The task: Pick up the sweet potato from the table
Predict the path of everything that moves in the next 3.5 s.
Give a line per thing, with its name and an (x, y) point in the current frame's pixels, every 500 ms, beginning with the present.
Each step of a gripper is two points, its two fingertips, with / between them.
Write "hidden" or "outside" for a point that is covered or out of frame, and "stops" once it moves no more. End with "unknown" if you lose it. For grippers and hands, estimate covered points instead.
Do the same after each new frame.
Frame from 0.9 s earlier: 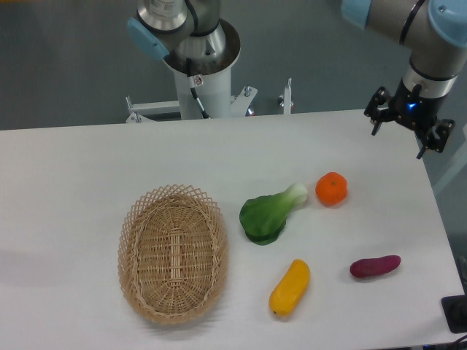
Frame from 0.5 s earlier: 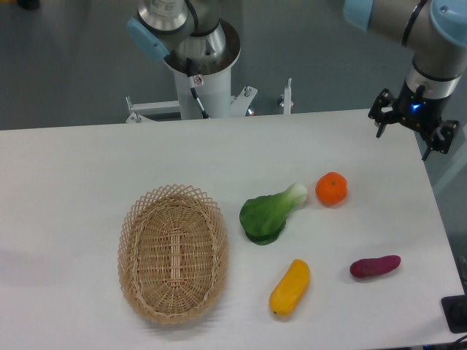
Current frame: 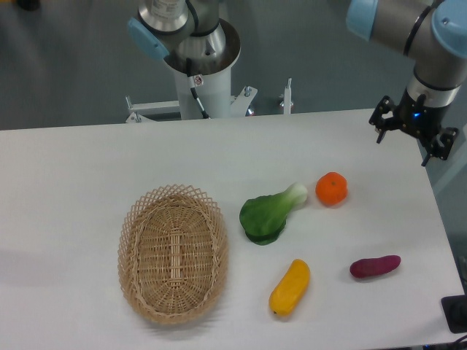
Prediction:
purple sweet potato: (375, 267) (375, 267) (375, 267) (375, 267) (375, 267) (373, 266) (377, 261) (385, 254)
gripper: (421, 161)/(380, 140) (432, 211)/(392, 190) (431, 260)/(392, 235) (412, 284)/(378, 255) (394, 281)/(363, 251) (384, 272)/(363, 252) (377, 266)/(370, 259) (393, 258)/(385, 252)

